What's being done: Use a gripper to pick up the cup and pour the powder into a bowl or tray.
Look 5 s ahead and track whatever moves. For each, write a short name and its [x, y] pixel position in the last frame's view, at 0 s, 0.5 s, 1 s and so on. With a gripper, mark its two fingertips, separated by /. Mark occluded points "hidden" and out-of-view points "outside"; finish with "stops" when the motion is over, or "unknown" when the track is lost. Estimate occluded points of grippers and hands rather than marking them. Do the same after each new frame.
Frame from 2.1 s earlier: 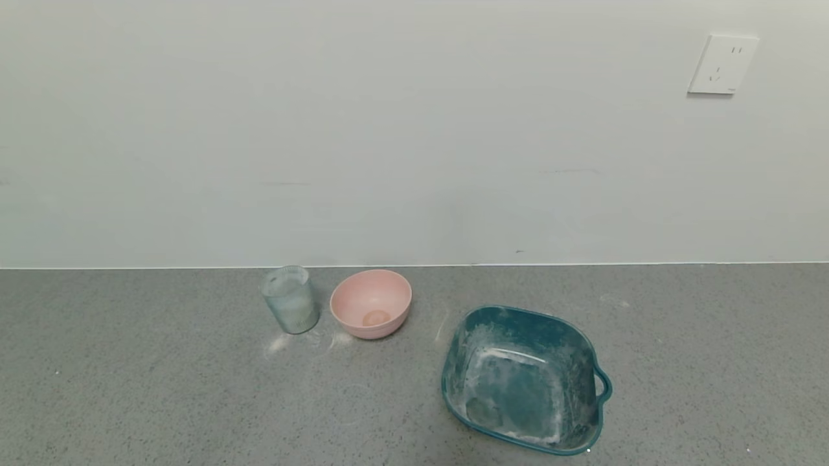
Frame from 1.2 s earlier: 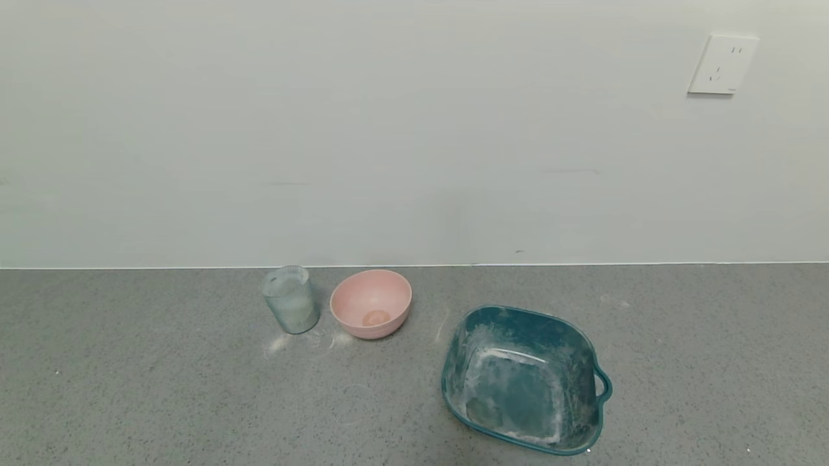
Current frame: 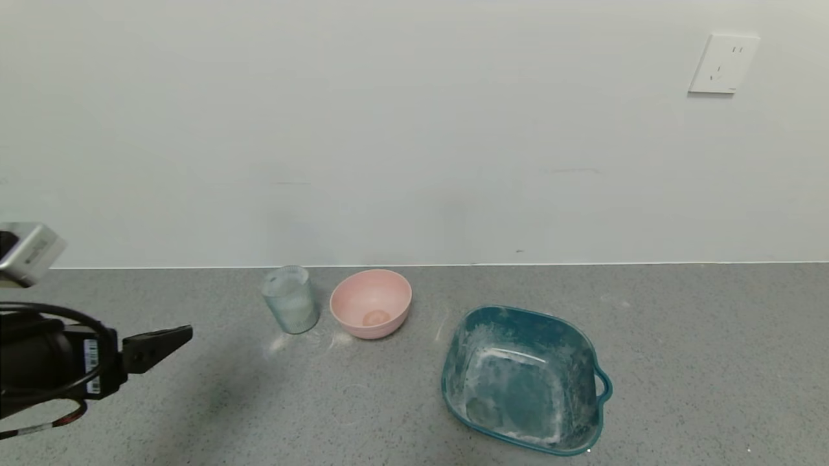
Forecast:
robot's left gripper: [96, 324]/[186, 325] [177, 331]/[247, 332] [218, 329]/[277, 332] [241, 320]/[294, 322] [257, 323]/[307, 326] [261, 319]/[311, 321] [265, 310]/[315, 311] [268, 302]/[317, 300] [270, 303]/[320, 301] stops

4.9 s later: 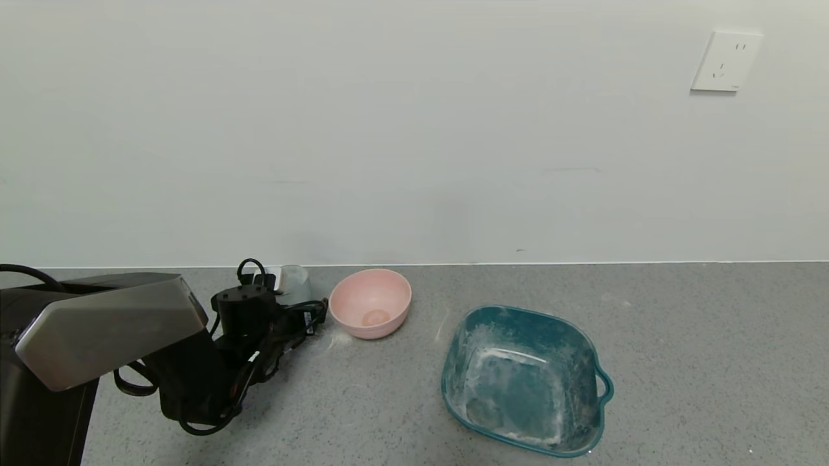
translucent cup: [291, 299] [294, 296] [292, 295] [287, 287] [283, 267] [289, 252] [310, 247] [332, 243] [337, 244] [336, 249] [336, 253]
robot's left gripper: [273, 302]/[322, 300] [279, 301]/[316, 299] [278, 300]/[315, 298] [269, 292]/[307, 290] [260, 269]/[301, 274] [265, 248]/[305, 263] [287, 239]/[323, 262] [309, 230]/[342, 260] [310, 233]/[338, 266] [311, 241]/[332, 277] [312, 242]/[324, 280]

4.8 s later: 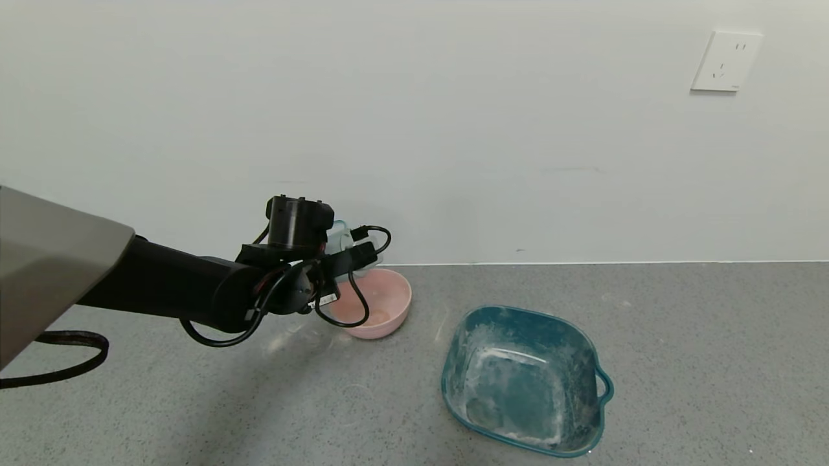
robot's left gripper: [312, 241]/[327, 278] [315, 242]/[323, 282] [313, 240]/[315, 280] [313, 237]/[313, 278] [317, 237]/[316, 278] [324, 236]/[320, 277] [322, 237]/[315, 278] [319, 234]/[310, 275] stops

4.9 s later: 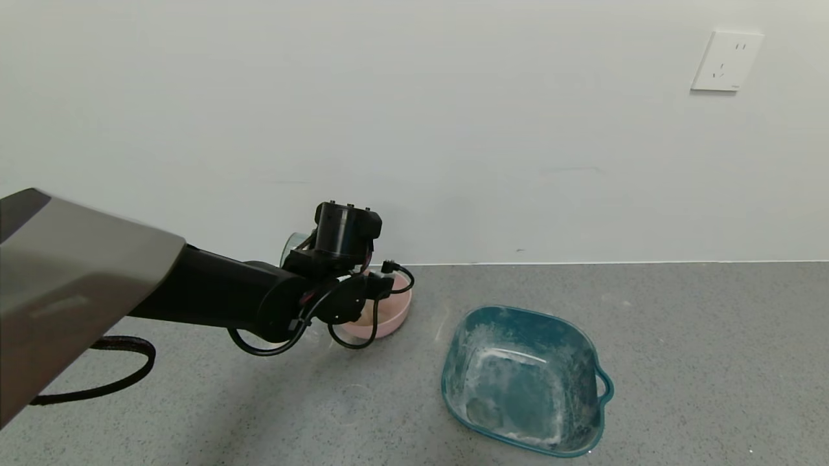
translucent cup: [323, 260] [322, 260] [321, 261] [314, 263] [307, 262] [298, 257] [274, 266] [270, 268] [273, 268] [275, 273] [278, 278]
robot's left gripper: [317, 234]/[306, 276] [316, 234]/[306, 276] [314, 235]/[307, 277] [305, 232]/[309, 273] [288, 244]/[302, 284] [262, 250]/[288, 286] [235, 272]/[272, 301] [244, 272]/[288, 287] [243, 270]/[288, 276] [252, 279]/[294, 280] [261, 281]/[300, 279]

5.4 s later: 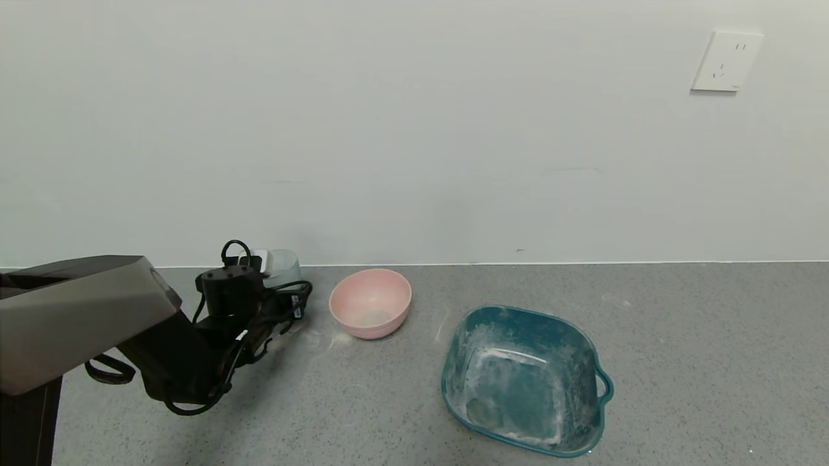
robot's left gripper: [264, 288]/[302, 285] [268, 294]/[305, 291] [269, 297]/[306, 294] [269, 298]/[306, 295] [263, 299]/[309, 295] [246, 291]/[298, 287] [197, 257]/[264, 253] [134, 232]/[215, 229] [21, 271]/[119, 272] outside outside

